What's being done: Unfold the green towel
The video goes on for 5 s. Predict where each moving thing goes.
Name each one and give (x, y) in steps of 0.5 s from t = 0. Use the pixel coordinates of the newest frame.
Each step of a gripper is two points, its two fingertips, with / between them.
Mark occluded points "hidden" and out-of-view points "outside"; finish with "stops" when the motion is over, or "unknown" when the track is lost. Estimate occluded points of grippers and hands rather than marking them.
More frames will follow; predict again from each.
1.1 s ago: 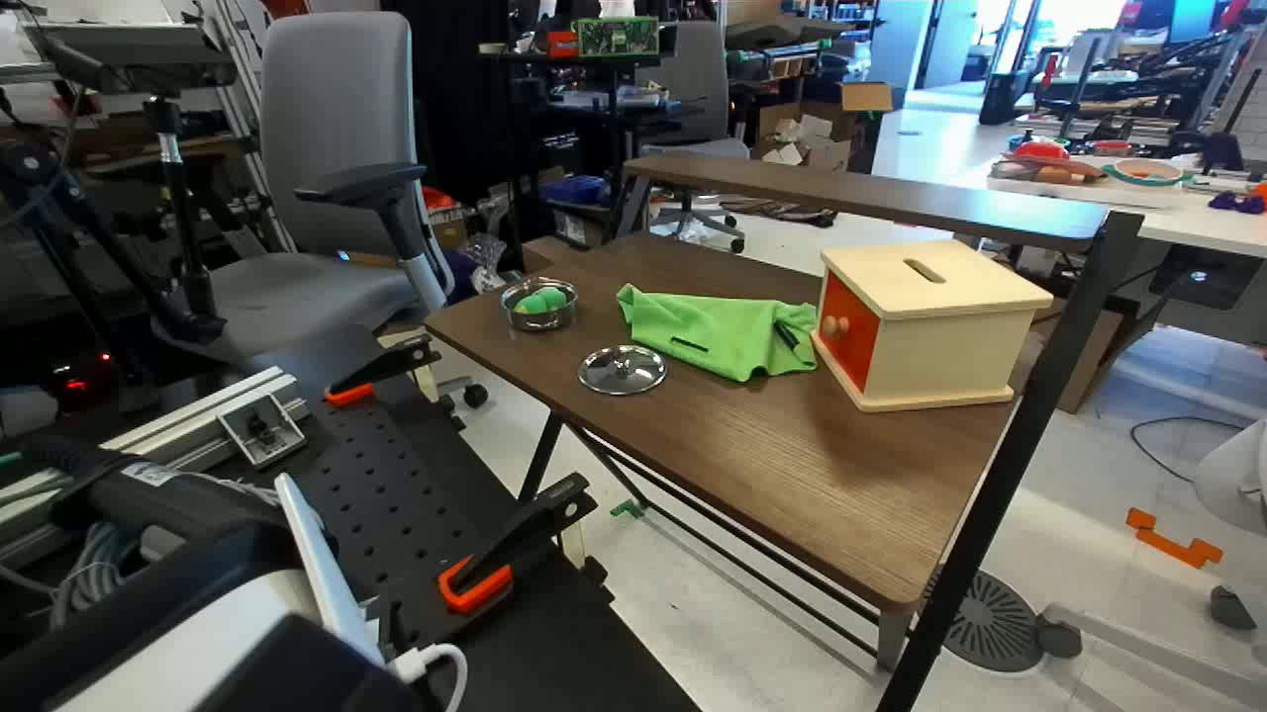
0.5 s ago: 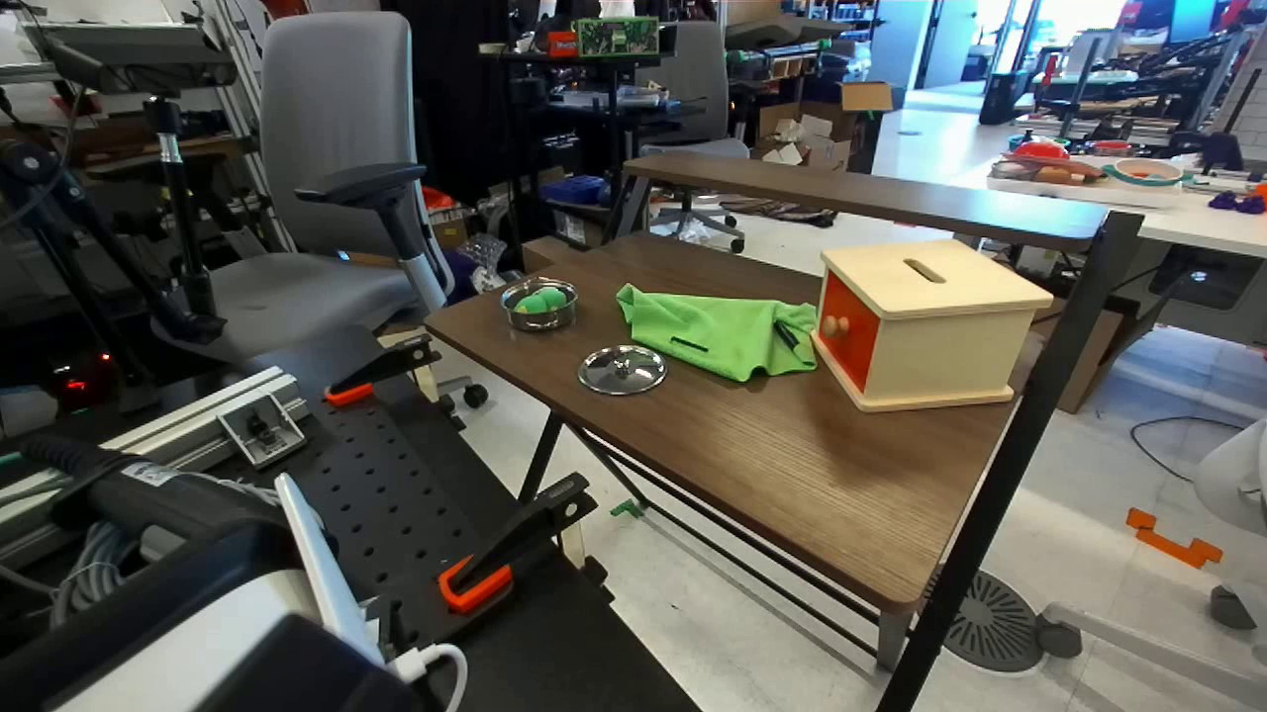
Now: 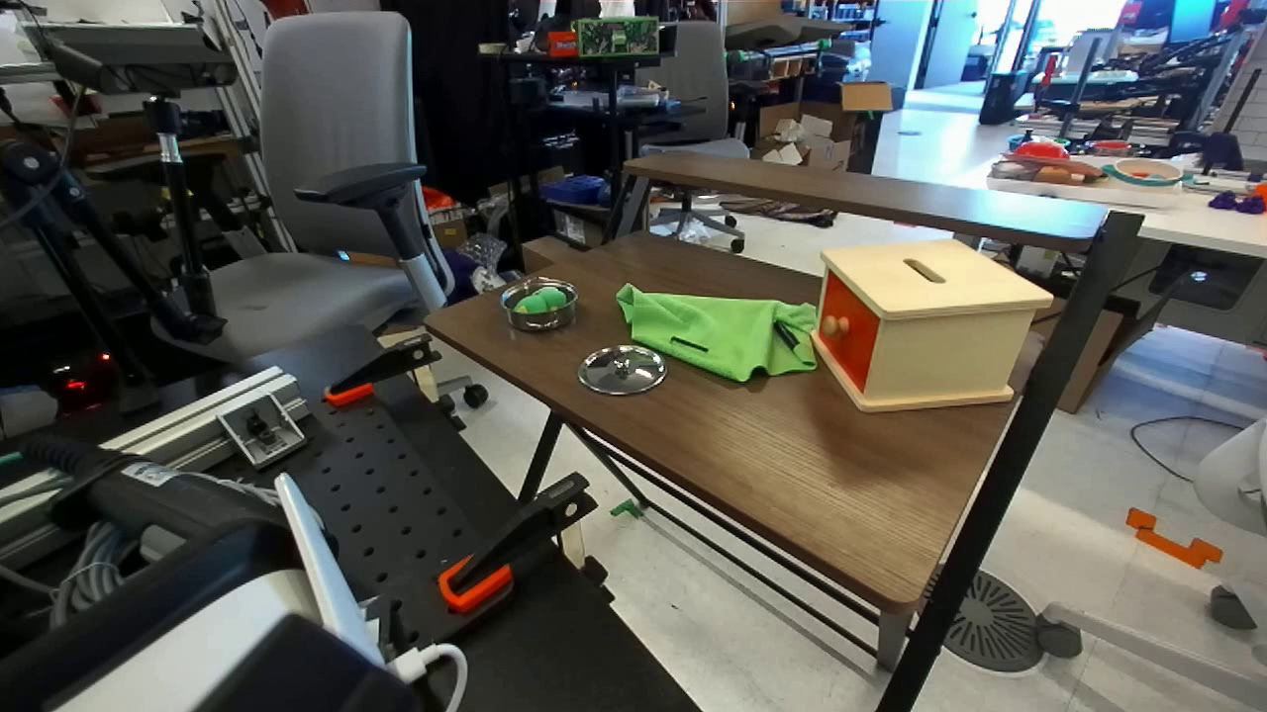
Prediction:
gripper: outside outside outside outside outside (545, 61)/(562, 44) (656, 195)/(695, 159) (679, 300)/(720, 264) (703, 362)/(737, 327) (704, 380)/(734, 346) (711, 387)/(731, 363)

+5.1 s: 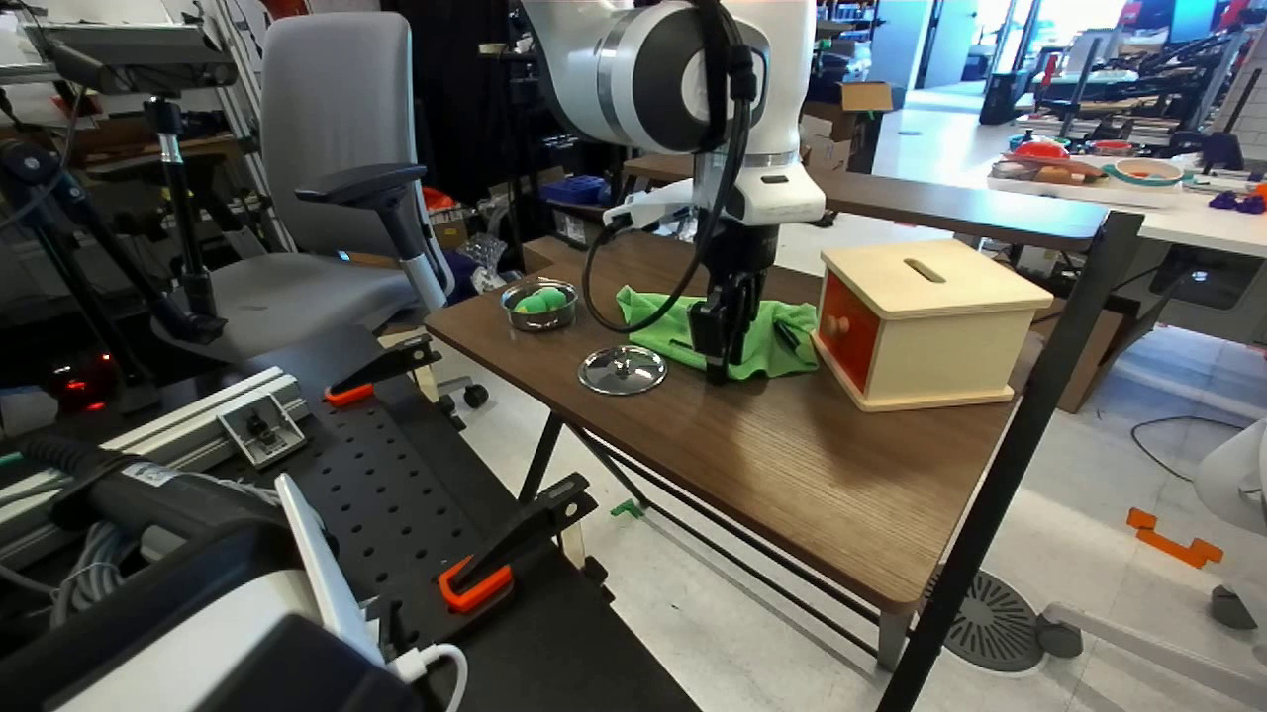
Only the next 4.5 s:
green towel: (719, 332) (717, 330) (715, 299) (716, 275) (713, 276) (707, 284) (701, 292) stops
gripper: (716, 381)/(731, 363) (718, 360)/(718, 359) (724, 270)/(725, 269) (747, 191)/(748, 190) (709, 198)/(709, 197) (697, 237)/(697, 236) (691, 259)/(691, 258) (687, 261)/(685, 258) (696, 261)/(686, 241) (685, 207)/(666, 182)

